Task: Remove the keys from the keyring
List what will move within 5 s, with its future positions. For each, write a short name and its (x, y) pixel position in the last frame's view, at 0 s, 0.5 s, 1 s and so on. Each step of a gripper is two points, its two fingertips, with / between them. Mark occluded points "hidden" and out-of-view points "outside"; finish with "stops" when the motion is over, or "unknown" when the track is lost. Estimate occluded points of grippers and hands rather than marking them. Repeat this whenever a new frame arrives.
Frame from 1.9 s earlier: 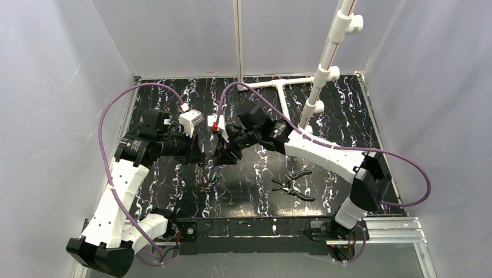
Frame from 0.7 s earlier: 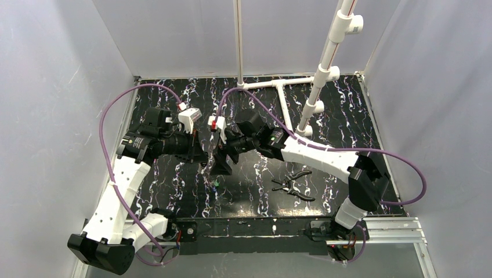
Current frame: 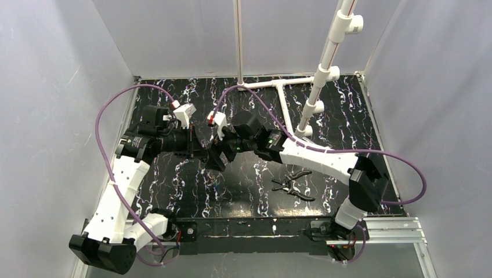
metal keyring with small rings: (211, 175) (211, 174) (224, 176) (223, 185) (223, 183) (217, 181) (219, 182) (220, 182) (217, 181) (214, 179) (212, 178)
key with green tag: (215, 180) (214, 179) (228, 185) (223, 181) (224, 177) stops
key with blue tag: hidden hidden (211, 184) (207, 181) (211, 177) (215, 173) stops
left gripper: (208, 157)/(206, 159) (210, 157)/(208, 158) (214, 166)/(213, 168) (213, 177)/(211, 178) (210, 174)/(209, 175) (208, 169)/(207, 171) stops
right gripper: (208, 153)/(206, 168) (214, 153)/(213, 159) (219, 156)/(219, 167) (226, 163)/(225, 176) (220, 161)/(221, 173) (221, 162)/(220, 174) (215, 156)/(214, 169) (212, 159)/(212, 169) (211, 161)/(212, 168) stops

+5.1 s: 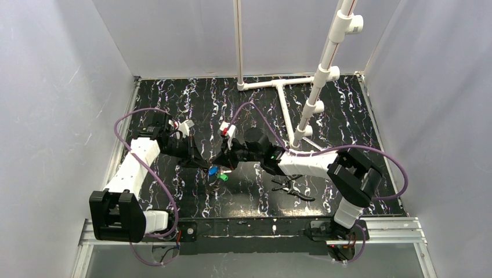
right gripper: (211, 161)/(212, 164) (215, 162)/(216, 164) (217, 161)/(218, 165) (216, 158)/(217, 166) (220, 148)/(216, 161) (219, 148)/(218, 161) (213, 154)/(213, 165) stops

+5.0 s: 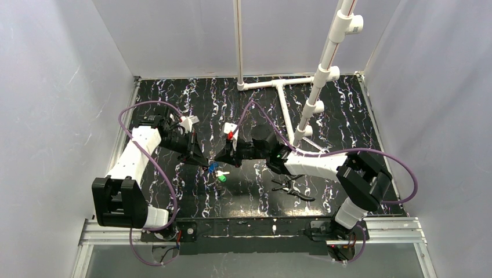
key with blue tag: (212, 167) (211, 169) (216, 171) (218, 173) (218, 173) (220, 174) (218, 173) (216, 174) stops
right gripper: (214, 158)/(214, 160) (215, 160)/(216, 161) (215, 163)/(215, 165) (215, 164)/(216, 166) (216, 164)/(217, 166) (216, 164)/(217, 166) (216, 161)/(217, 168) (216, 161)/(218, 170) (215, 161)/(217, 171) (213, 161)/(214, 168) (213, 164)/(214, 168)

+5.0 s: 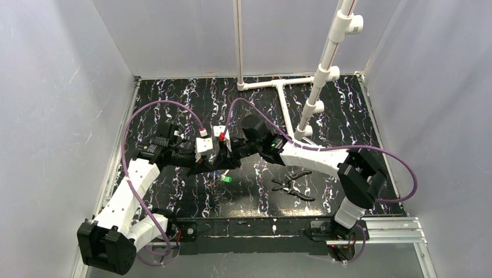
metal keyring with small rings: (216, 183) (218, 183) (218, 181) (217, 179) (218, 178) (220, 177) (220, 178) (220, 179) (217, 176) (221, 174) (221, 173)
key with green tag: (226, 178) (226, 178) (226, 178) (226, 178) (226, 178) (226, 178) (227, 179) (227, 179) (216, 180) stops
key with blue tag: (214, 176) (211, 177) (211, 177) (212, 175) (216, 172) (220, 170) (221, 172) (221, 173) (217, 173) (224, 167) (222, 167)
left gripper: (214, 169)/(212, 170) (213, 165)/(212, 172) (212, 168)/(211, 170) (214, 168)/(212, 170) (213, 166)/(213, 170) (211, 162)/(212, 173) (213, 160)/(214, 173) (217, 166)/(217, 172) (213, 163)/(211, 168) (213, 161)/(212, 166) (217, 159)/(215, 161)
right gripper: (213, 164)/(214, 168) (214, 165)/(215, 167) (213, 164)/(214, 167) (213, 162)/(214, 164) (213, 160)/(214, 162) (214, 160)/(214, 162) (215, 161)/(216, 163) (215, 162)/(216, 164) (215, 160)/(215, 162) (215, 157)/(216, 160) (216, 155)/(217, 158)

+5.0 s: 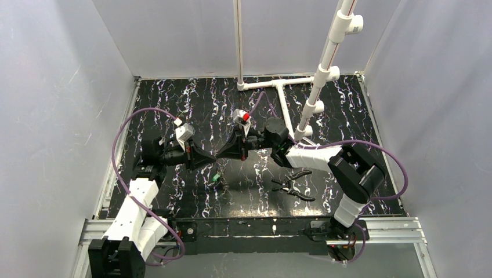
metal keyring with small rings: (221, 173) (218, 174) (222, 173) (224, 173) (216, 173) (214, 178) stops
key with blue tag: (221, 167) (219, 170) (220, 167) (220, 166) (213, 172) stops
left gripper: (217, 159)/(215, 160) (215, 161)/(216, 166) (217, 158)/(216, 161) (217, 159)/(216, 160) (213, 161)/(211, 162) (211, 164)/(210, 166) stops
right gripper: (216, 155)/(217, 157) (215, 157)/(216, 159) (217, 155)/(217, 158) (216, 155)/(217, 157) (219, 152)/(220, 158) (217, 156)/(219, 164) (216, 164)/(218, 172) (214, 165)/(215, 170) stops

